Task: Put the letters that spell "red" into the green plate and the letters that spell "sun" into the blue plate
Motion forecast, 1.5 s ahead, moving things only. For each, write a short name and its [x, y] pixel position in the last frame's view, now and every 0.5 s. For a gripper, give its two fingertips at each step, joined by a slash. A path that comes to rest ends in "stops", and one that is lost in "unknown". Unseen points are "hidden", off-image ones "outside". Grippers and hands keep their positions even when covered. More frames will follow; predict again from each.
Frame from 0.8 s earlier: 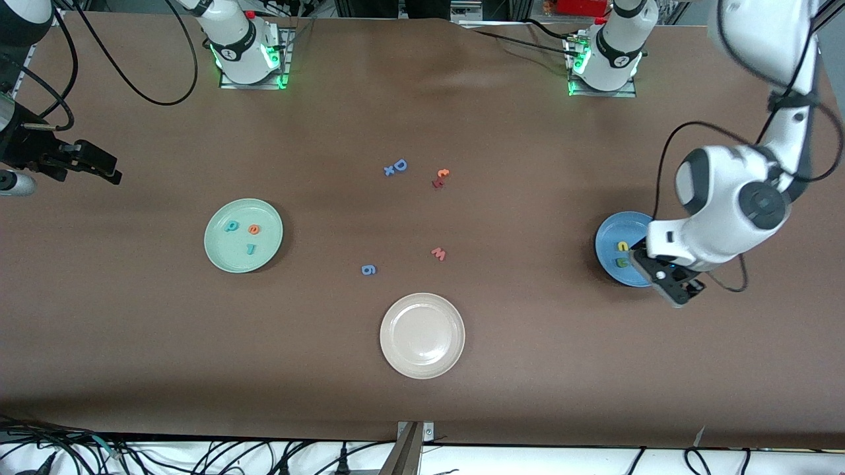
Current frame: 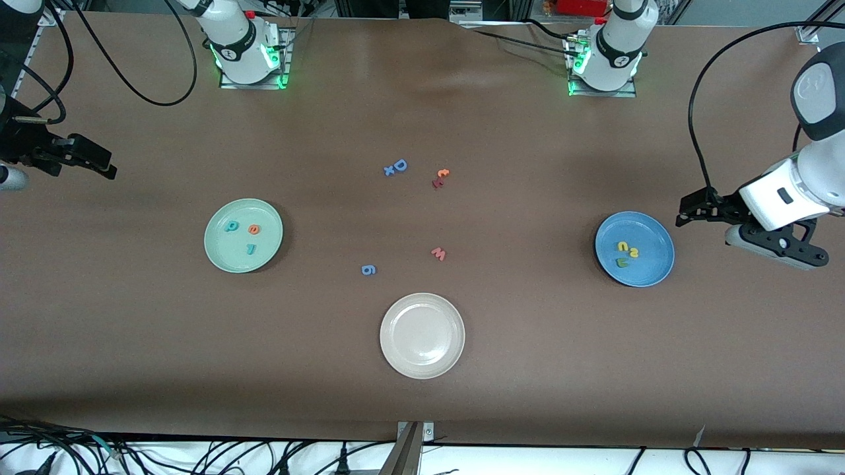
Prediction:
robot's left gripper: [679, 221]/[723, 238] [676, 210]/[722, 224] [661, 195]/[707, 207] [663, 195]/[709, 206]

